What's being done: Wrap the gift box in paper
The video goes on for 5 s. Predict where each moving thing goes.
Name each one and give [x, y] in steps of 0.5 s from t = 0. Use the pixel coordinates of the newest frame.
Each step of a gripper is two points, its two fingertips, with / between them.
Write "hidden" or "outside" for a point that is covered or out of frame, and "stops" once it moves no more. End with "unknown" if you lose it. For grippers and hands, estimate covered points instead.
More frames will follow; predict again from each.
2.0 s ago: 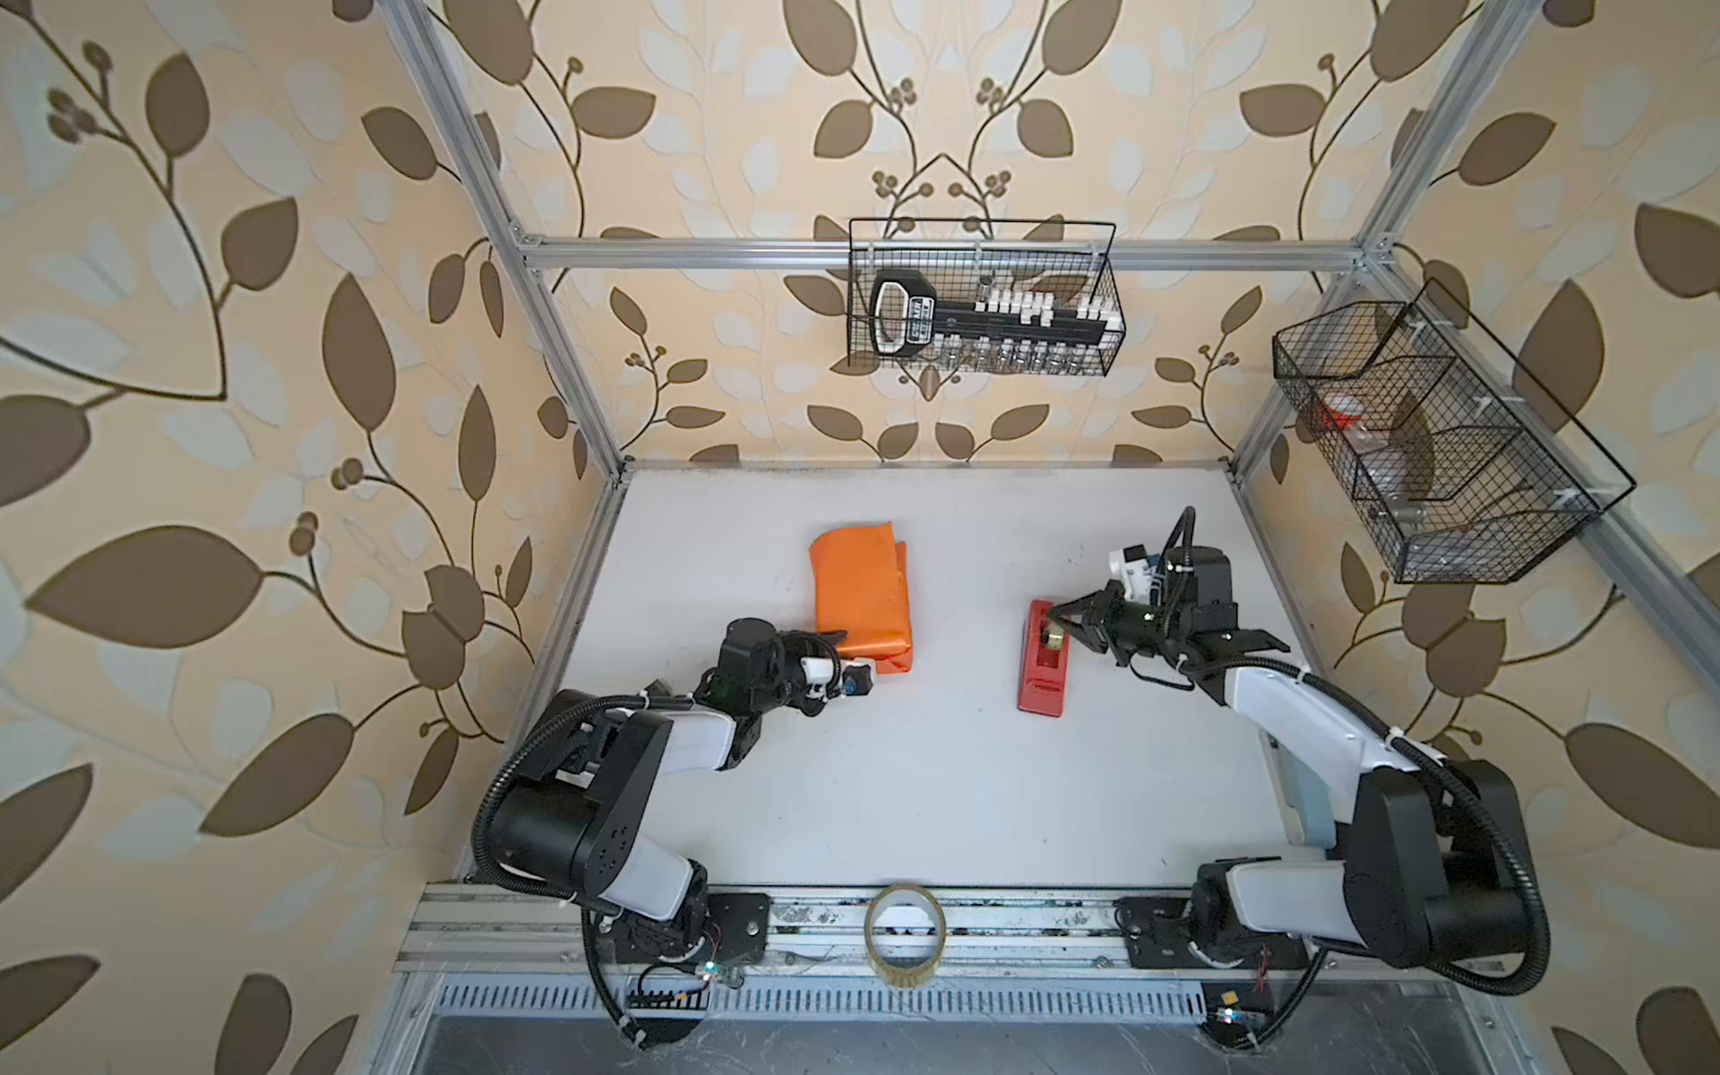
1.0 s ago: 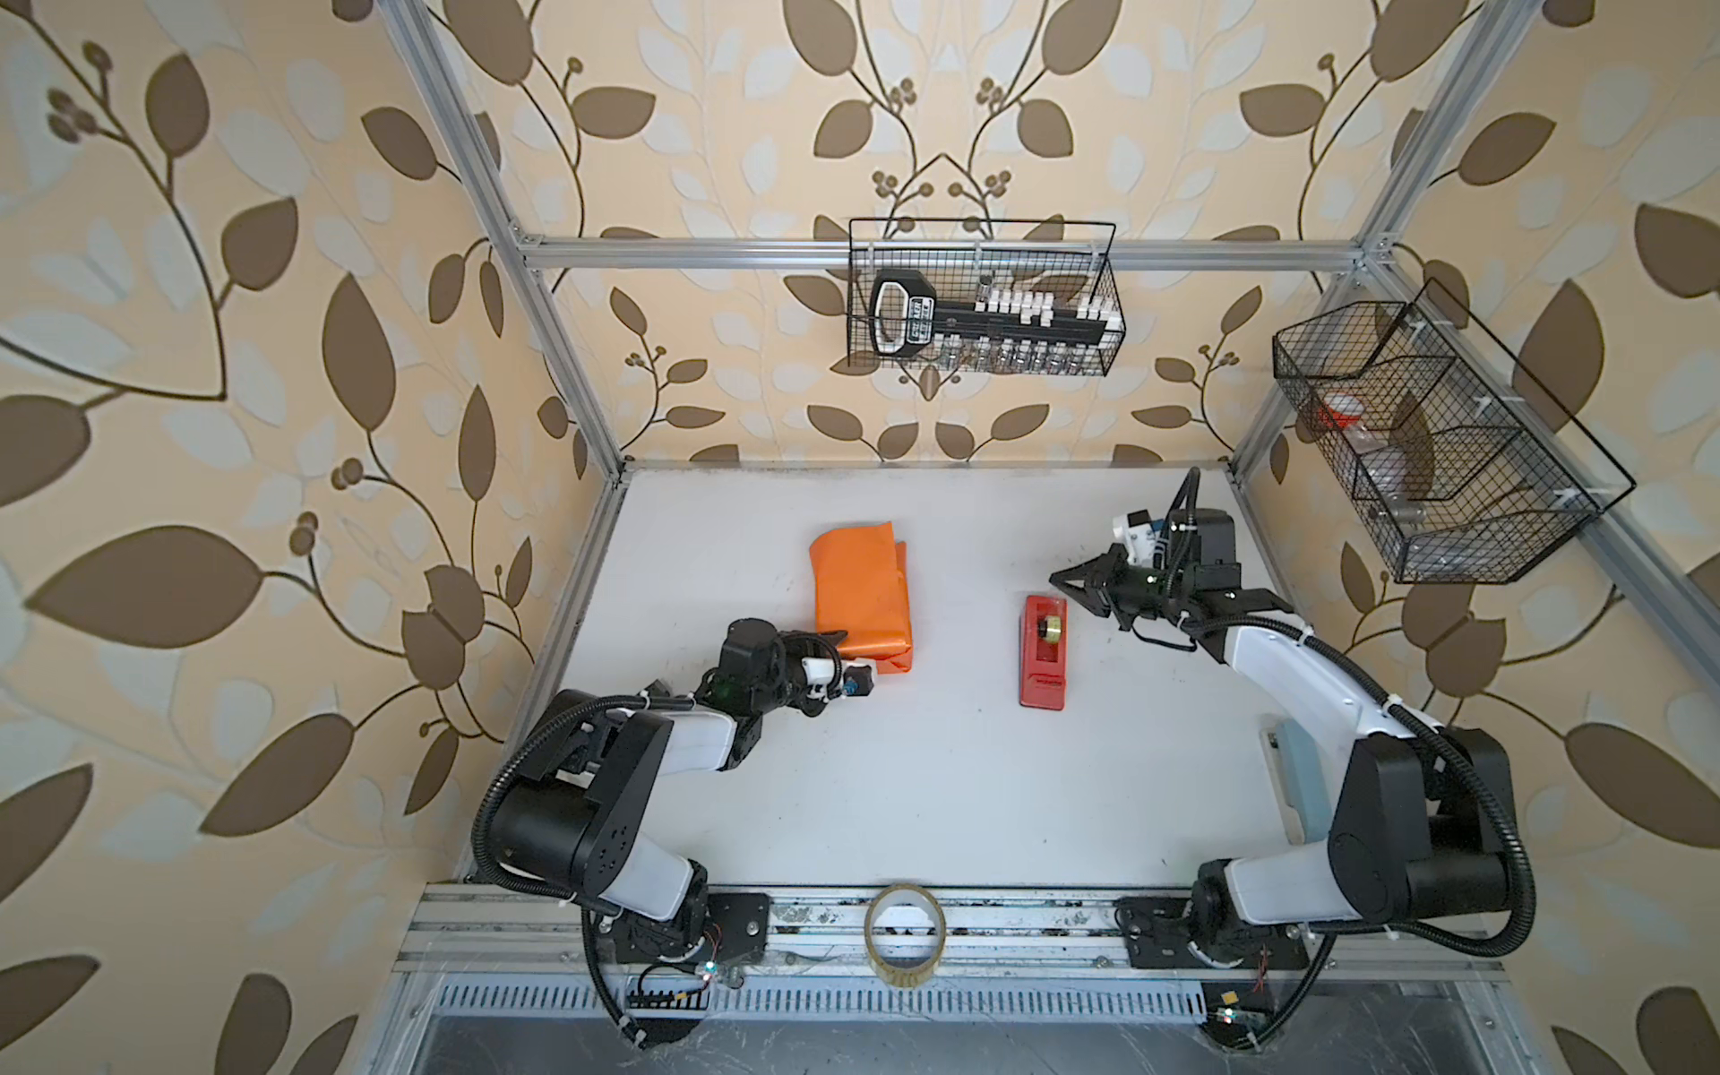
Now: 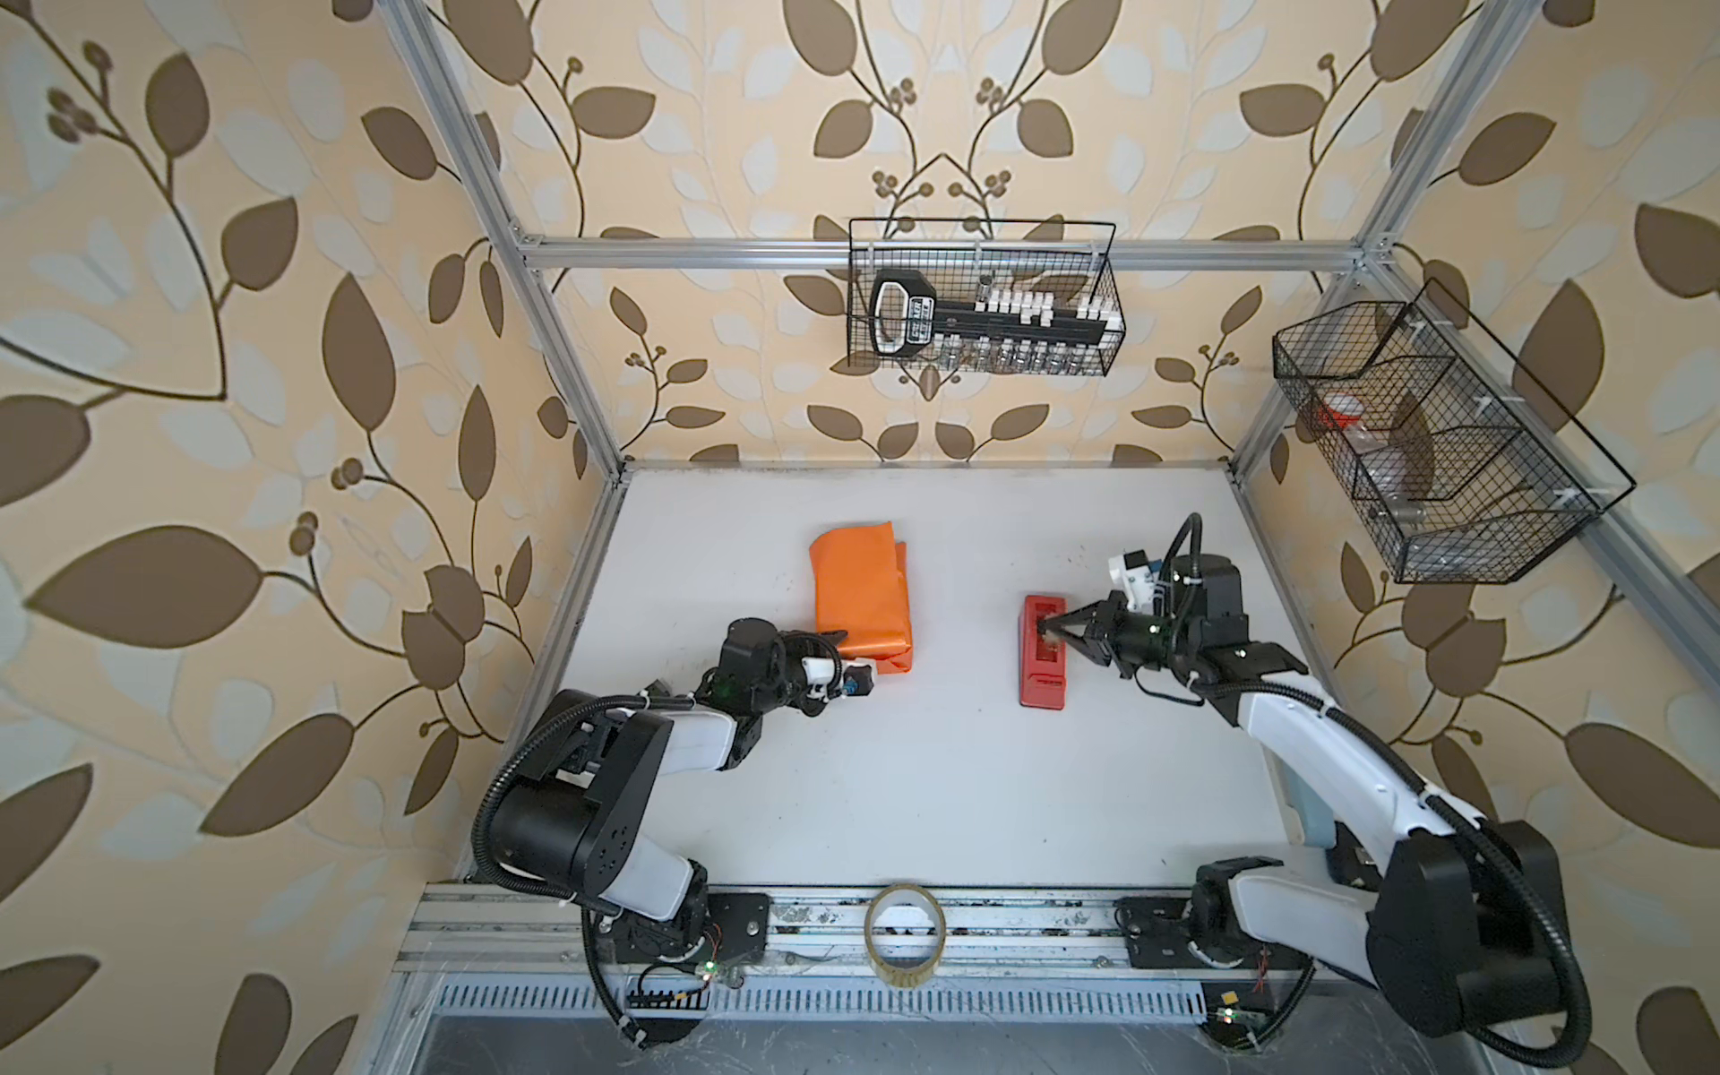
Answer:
right gripper: [1043, 626]/[1045, 621] [1035, 739]/[1037, 734] [1033, 737]/[1035, 732] [1030, 732]/[1033, 726] [1023, 738]/[1026, 733] [967, 702]/[970, 697] [881, 632]/[884, 626] [865, 653]/[868, 647] [864, 651]/[865, 645] [871, 656]/[862, 647] [877, 661]/[859, 649]

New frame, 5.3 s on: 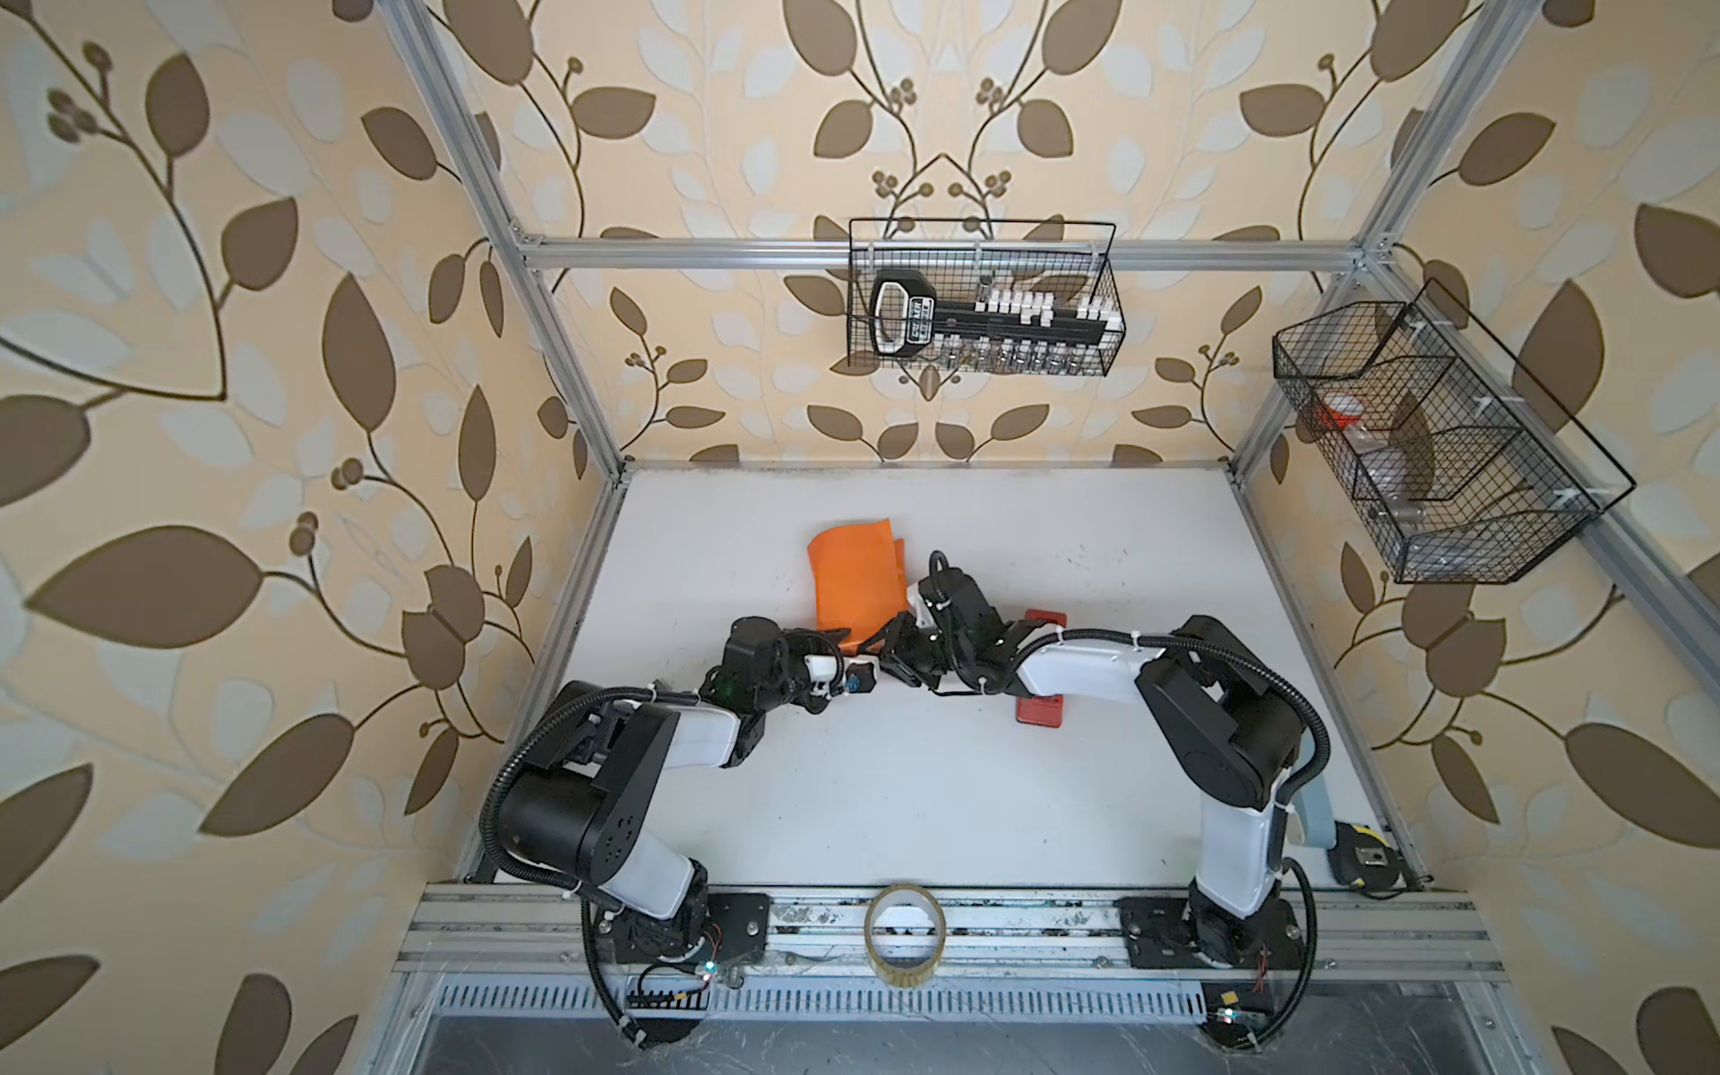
left gripper: [852, 629]/[847, 656] [852, 629]/[847, 656] [852, 629]/[847, 656] [852, 629]/[847, 656] [852, 629]/[847, 656] [852, 629]/[847, 656] [852, 629]/[847, 656] [847, 630]/[843, 647] [833, 632]/[834, 623] [820, 633]/[826, 600] [807, 630]/[810, 584]
right gripper: [881, 664]/[857, 650] [881, 661]/[857, 645] [884, 675]/[871, 653] [881, 668]/[877, 656] [879, 663]/[879, 656] [880, 663]/[877, 655] [888, 664]/[886, 656] [894, 657]/[894, 649] [886, 646]/[886, 640] [877, 636]/[877, 630] [887, 627]/[886, 607]

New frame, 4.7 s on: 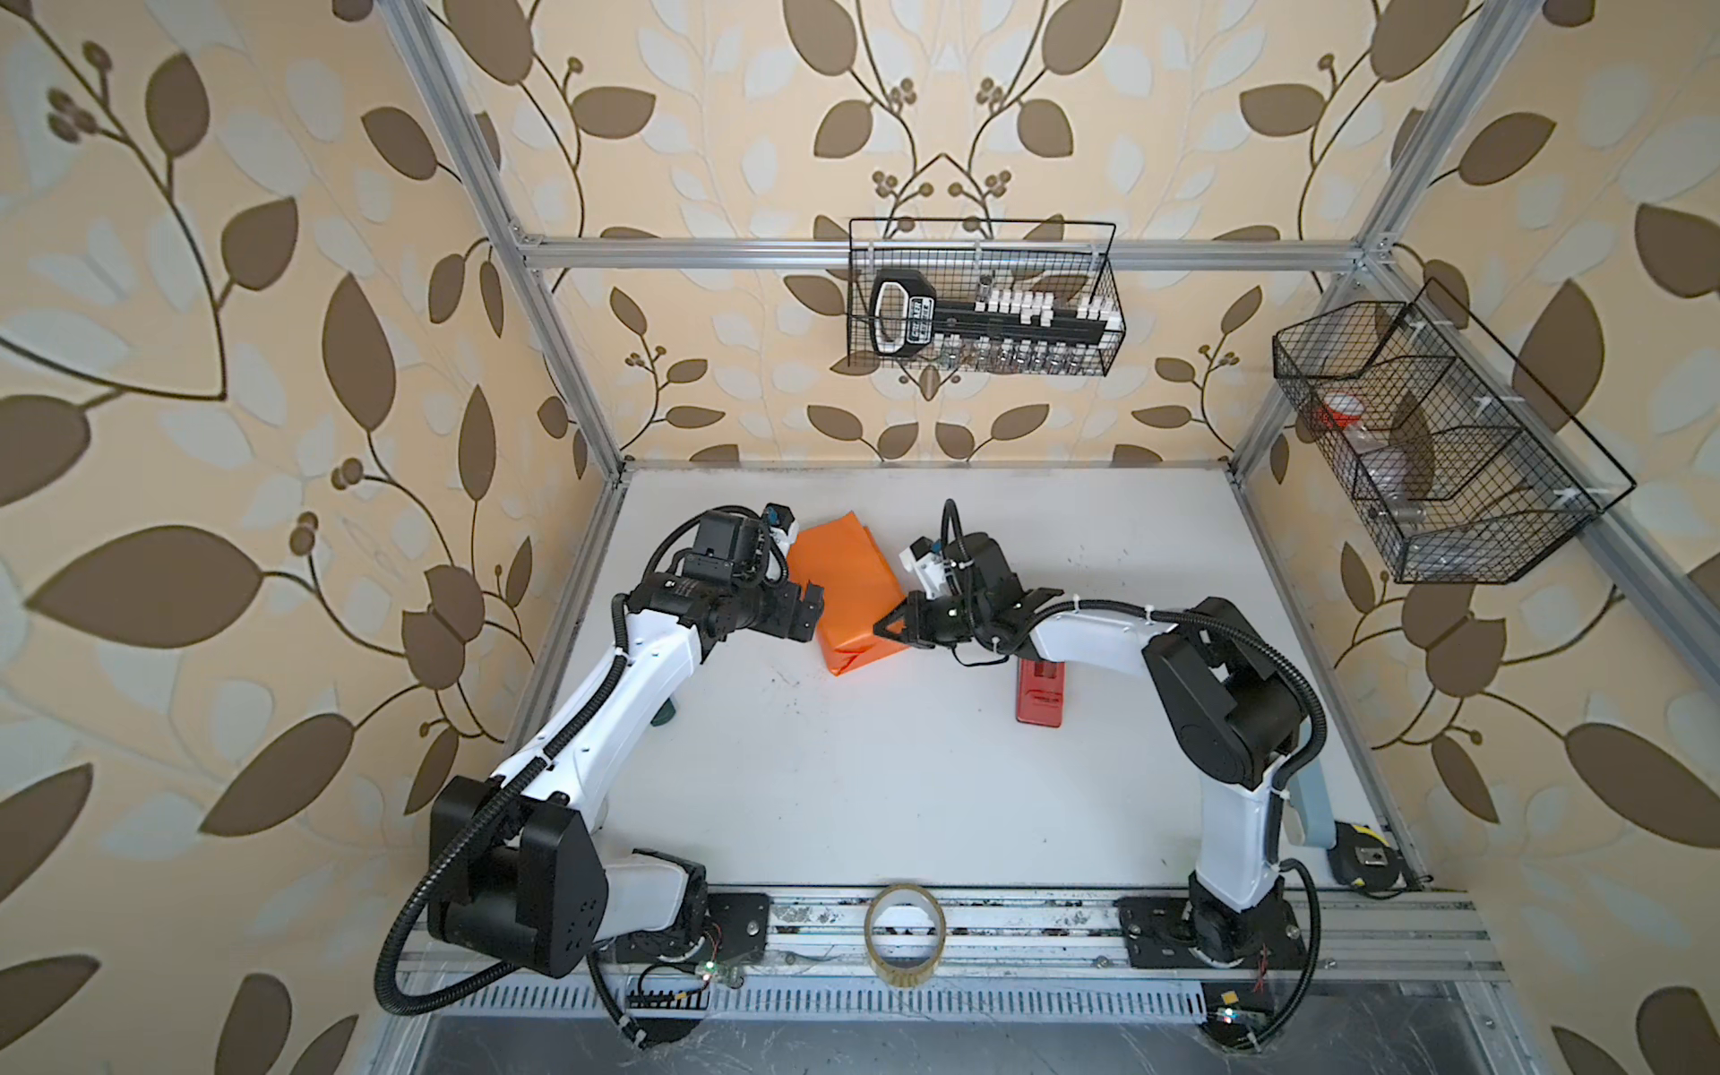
left gripper: [814, 634]/[822, 591] [803, 627]/[801, 580] [795, 583]/[785, 540] [820, 572]/[782, 597] [825, 570]/[785, 602] [839, 547]/[798, 577] [852, 586]/[810, 613] [854, 593]/[815, 597] [835, 591]/[812, 569] [819, 611]/[812, 602] [825, 620]/[821, 615]
right gripper: [873, 632]/[873, 626] [897, 624]/[895, 594] [873, 658]/[868, 623] [906, 599]/[908, 564] [876, 599]/[881, 562] [901, 575]/[908, 537] [914, 608]/[920, 567] [933, 617]/[936, 587] [940, 605]/[943, 597] [924, 613]/[927, 605] [914, 614]/[916, 606]

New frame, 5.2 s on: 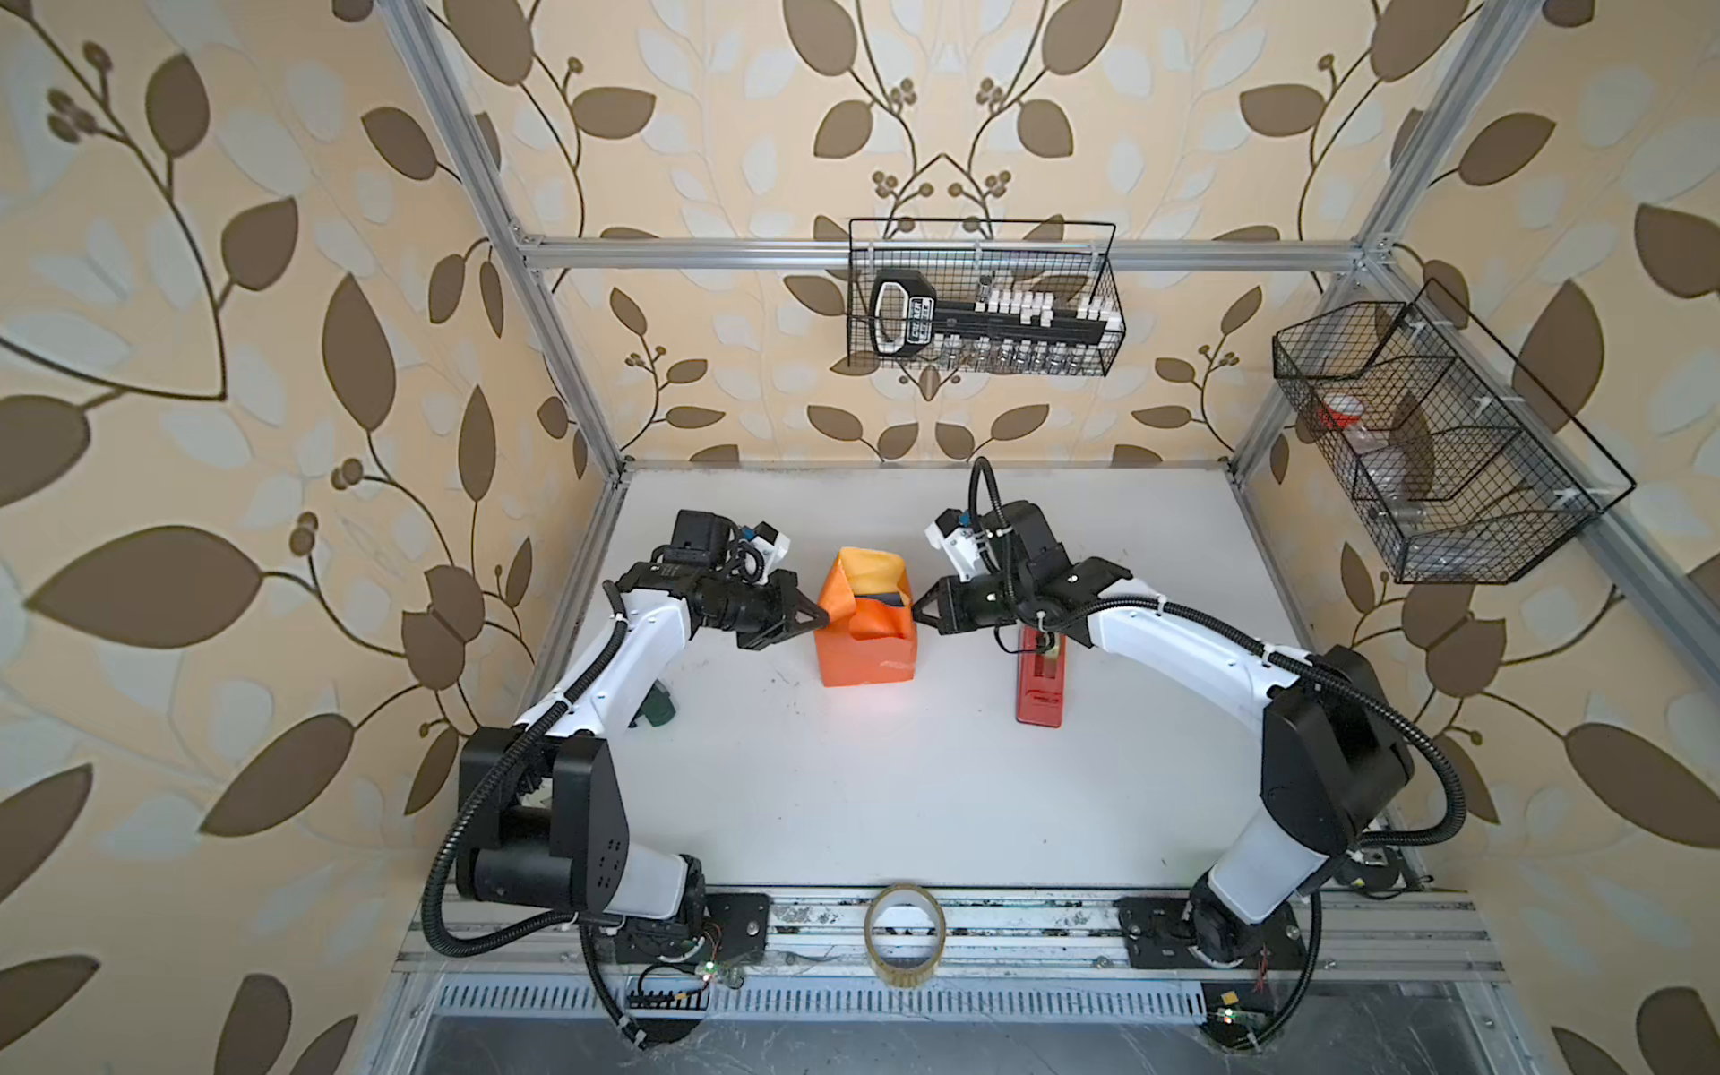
left gripper: [830, 621]/[825, 615] [822, 602]/[818, 597] [812, 572]/[809, 566] [831, 615]/[848, 598] [849, 631]/[823, 610] [847, 649]/[829, 630] [874, 661]/[859, 641] [892, 665]/[879, 644] stops
right gripper: [911, 613]/[914, 605] [907, 598]/[906, 589] [888, 574]/[880, 563] [895, 589]/[885, 573] [898, 609]/[887, 593] [907, 618]/[894, 603] [954, 599]/[951, 588] [987, 592]/[990, 585] [991, 611]/[993, 605] [985, 622]/[988, 617] [976, 631]/[979, 626]

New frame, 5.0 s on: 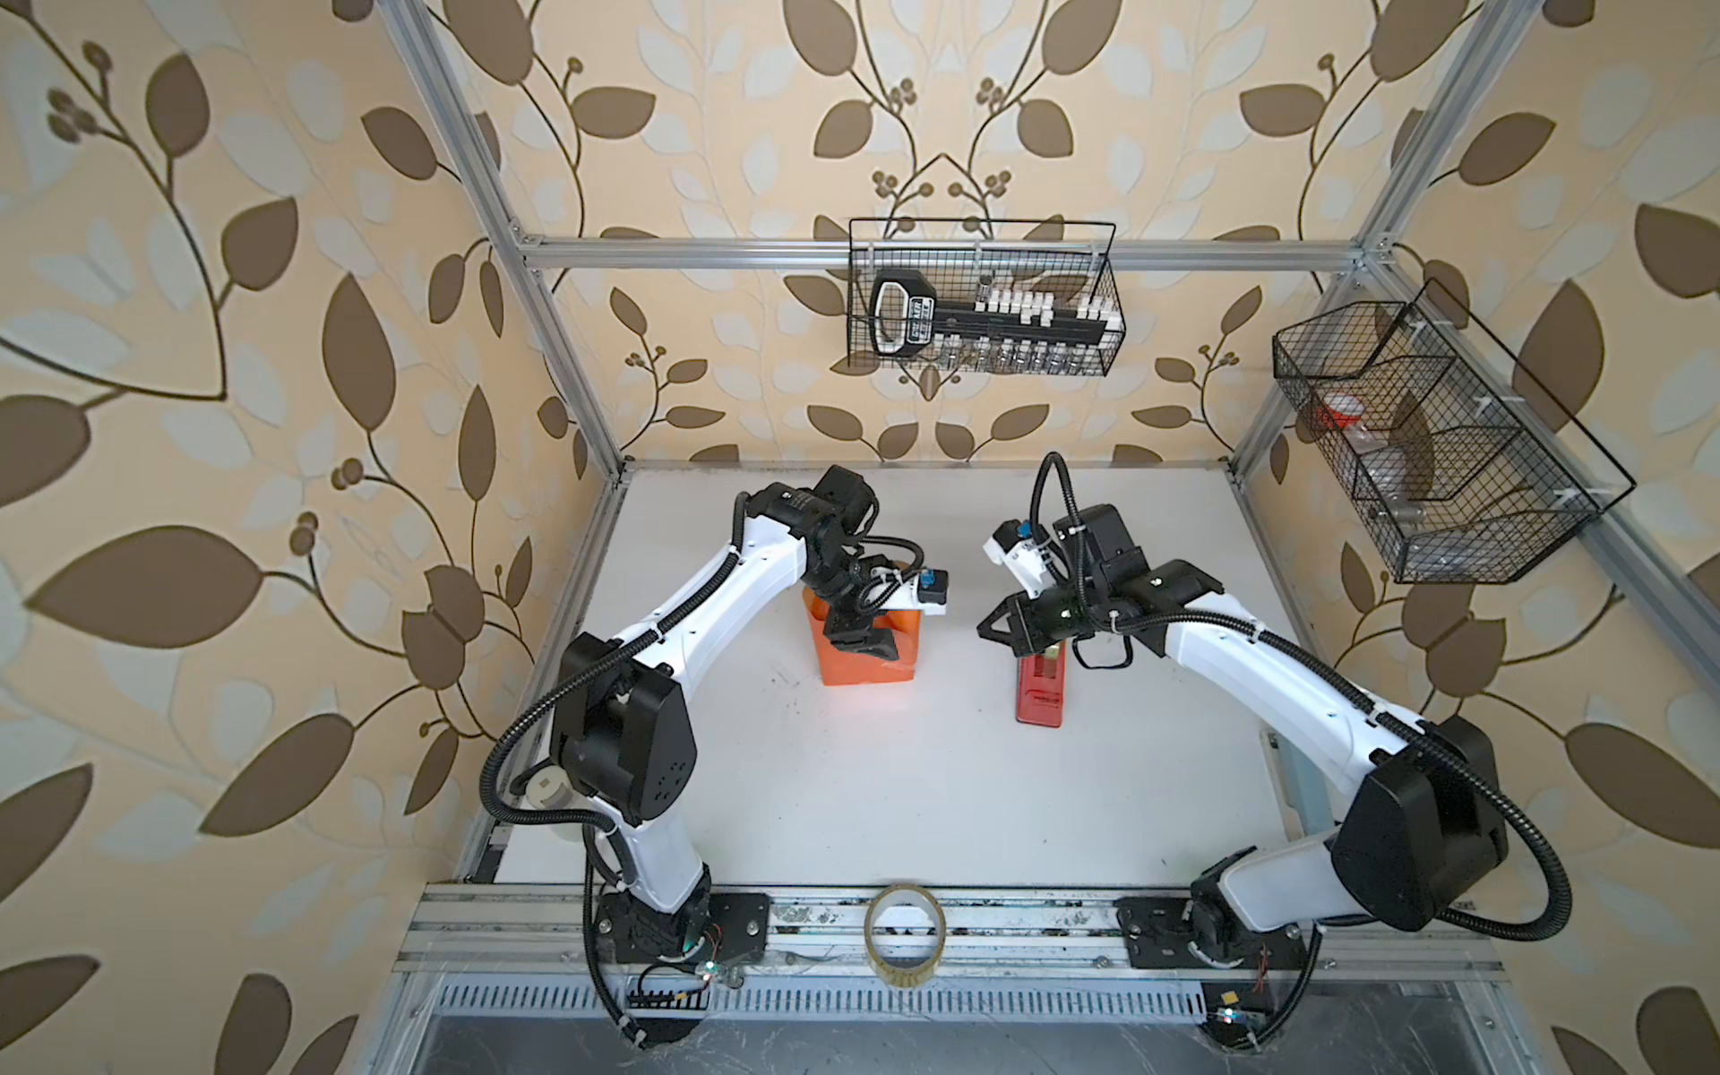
left gripper: [898, 656]/[890, 637] [893, 653]/[885, 634] [892, 648]/[884, 631] [894, 642]/[886, 627] [897, 641]/[888, 628] [827, 586]/[812, 568] [795, 567]/[780, 550] [820, 599]/[811, 589] [836, 615]/[830, 610] stops
right gripper: [976, 632]/[978, 626] [954, 628]/[956, 622] [928, 613]/[931, 606] [909, 611]/[912, 603] [901, 618]/[904, 611] stops

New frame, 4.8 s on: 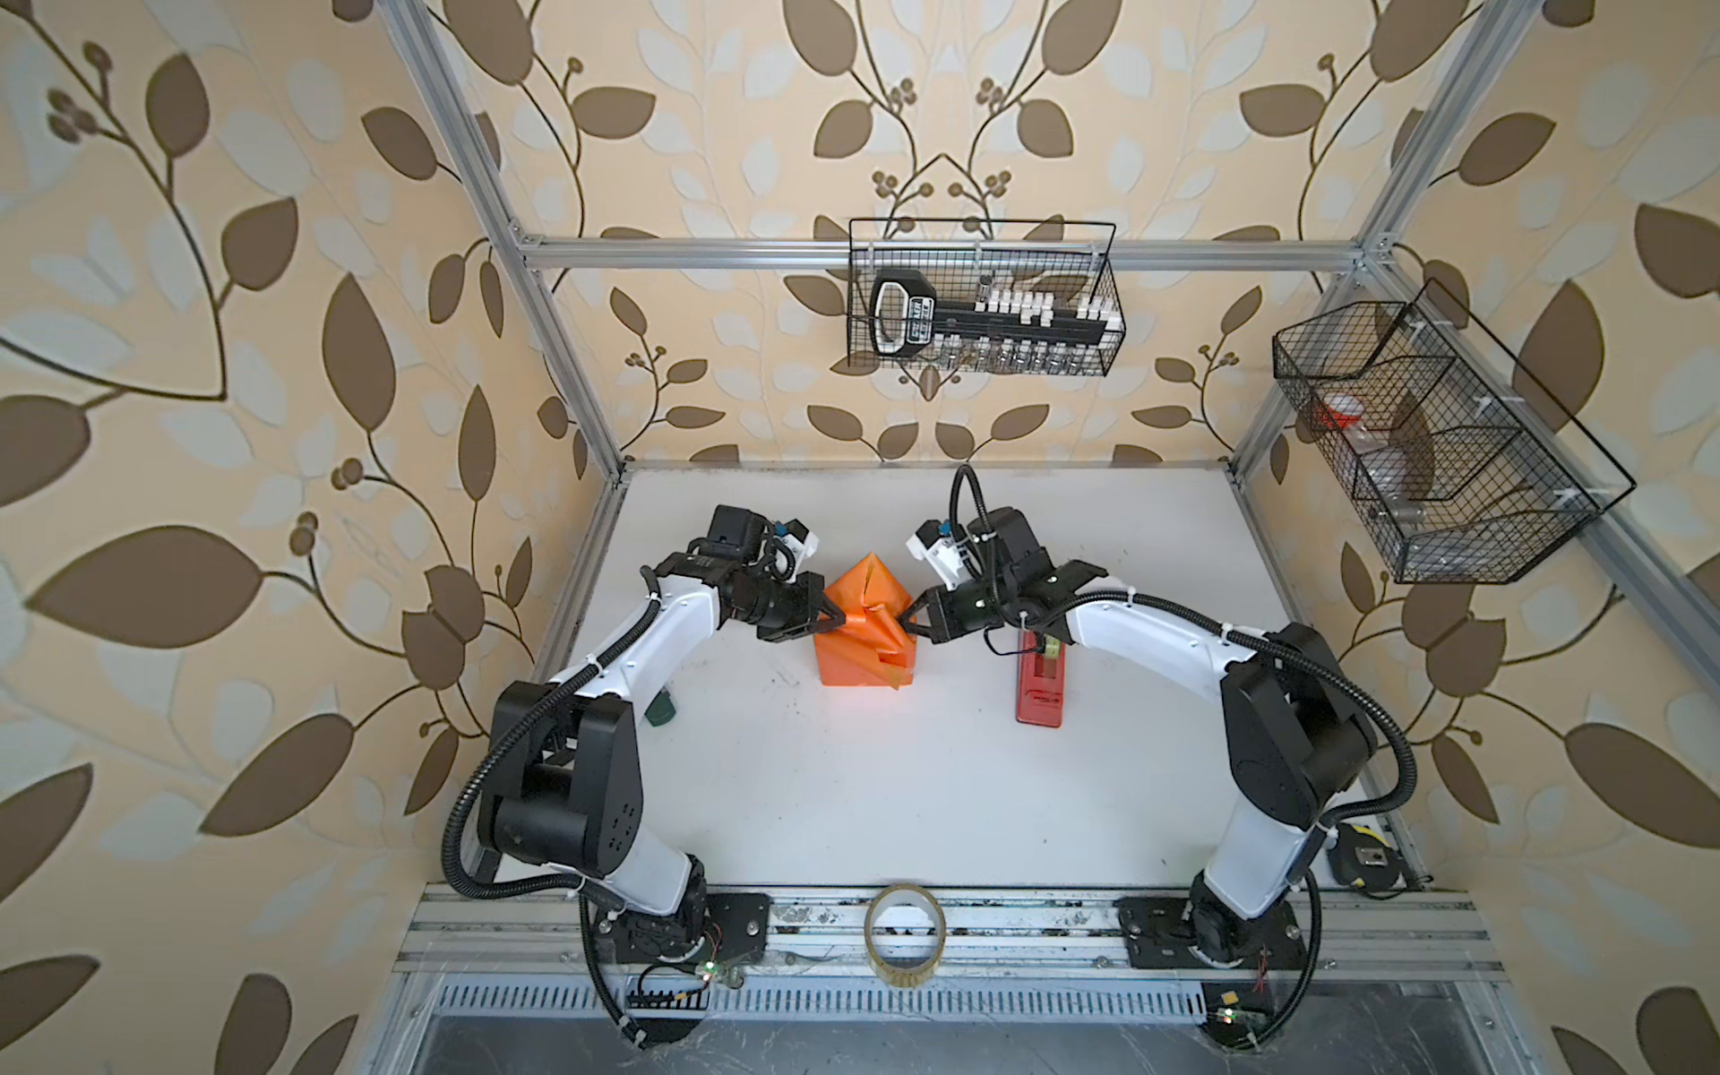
left gripper: [847, 621]/[841, 615] [845, 621]/[839, 615] [846, 594]/[841, 589] [863, 593]/[854, 578] [885, 656]/[871, 628] [888, 664]/[877, 640] stops
right gripper: [895, 623]/[898, 615] [901, 614]/[903, 606] [905, 610]/[907, 603] [926, 608]/[929, 600] [950, 609]/[952, 601] [952, 626]/[955, 620] [954, 637]/[957, 632] [954, 639]/[957, 634] [952, 640]/[954, 634] [940, 640]/[943, 632] [934, 638]/[936, 632]

